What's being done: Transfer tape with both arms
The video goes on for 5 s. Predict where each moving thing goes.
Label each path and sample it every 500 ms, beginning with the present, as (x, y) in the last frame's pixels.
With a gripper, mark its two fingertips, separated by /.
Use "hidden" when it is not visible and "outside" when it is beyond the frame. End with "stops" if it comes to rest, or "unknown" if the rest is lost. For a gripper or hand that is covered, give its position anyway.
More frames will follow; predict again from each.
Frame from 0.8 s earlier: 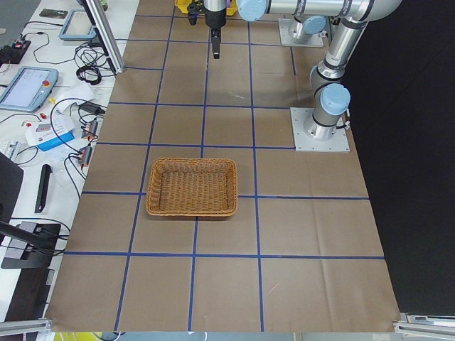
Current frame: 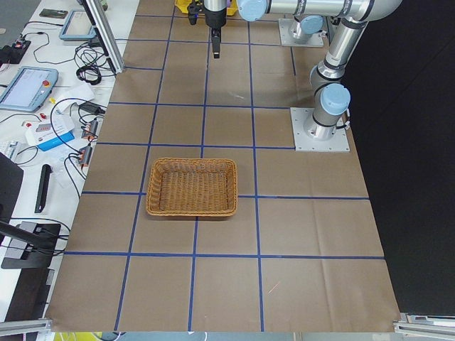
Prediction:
yellow tape roll: hidden hidden hidden hidden hidden hidden hidden (208, 22) (212, 38) (218, 61) (220, 68)

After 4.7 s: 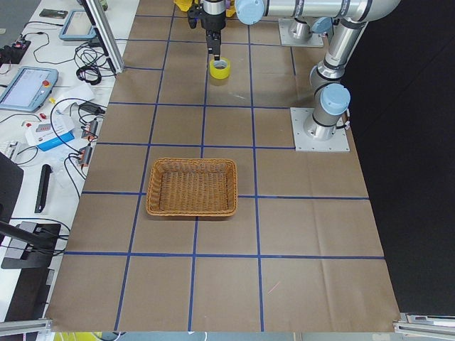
yellow tape roll: (220, 68) (220, 68) (220, 68) (219, 67) (215, 64) (209, 79) (200, 116) (194, 148) (193, 170) (193, 186) (193, 186)
black robot gripper: (217, 60)/(211, 54) (217, 67)/(215, 60) (216, 73)/(218, 67) (218, 75)/(219, 70) (216, 73)/(216, 69) (208, 90)/(208, 85) (197, 128)/(198, 123) (188, 161)/(190, 156) (185, 178)/(188, 174) (185, 174)/(189, 170) (196, 129)/(198, 125)

